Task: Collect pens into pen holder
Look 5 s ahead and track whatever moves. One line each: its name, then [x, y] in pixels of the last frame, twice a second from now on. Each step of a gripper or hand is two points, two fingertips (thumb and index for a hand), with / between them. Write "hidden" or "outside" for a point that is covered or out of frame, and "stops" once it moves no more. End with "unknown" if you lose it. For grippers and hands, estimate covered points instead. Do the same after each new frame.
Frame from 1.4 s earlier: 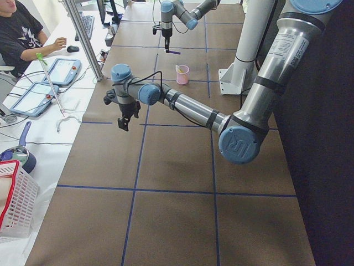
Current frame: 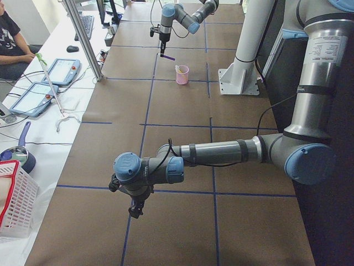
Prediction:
purple pen: [168, 57] [166, 55] [165, 53] [167, 53] [180, 61] [182, 65] [182, 68] [183, 71] stops
person's hand: [34, 54]/[36, 57] outside outside outside outside outside outside outside [28, 61]/[31, 63] outside outside
robot's left gripper: [142, 213]/[152, 193] [147, 213]/[155, 193] [148, 213]/[156, 192] stops
robot's right gripper: [162, 58]/[162, 57] [157, 58]/[157, 57] [150, 47]/[150, 46] [164, 52]/[164, 50] [175, 60]/[175, 58] [177, 64]/[177, 62] [178, 65]/[177, 63] [176, 65]/[175, 59] [167, 57]/[166, 50] [162, 43]/[161, 37] [163, 26]/[162, 21]

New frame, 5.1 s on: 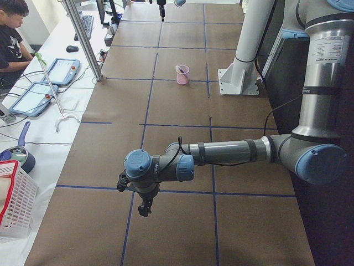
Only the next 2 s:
robot's left gripper: [150, 212]/[158, 191] [150, 211]/[157, 190] [156, 203]/[161, 183] [162, 200]/[167, 181] [163, 201]/[168, 181]
robot's right gripper: [164, 23]/[162, 18] [168, 8]/[167, 4] [173, 6]/[171, 2] [174, 6]/[173, 2] [175, 5]/[174, 1]

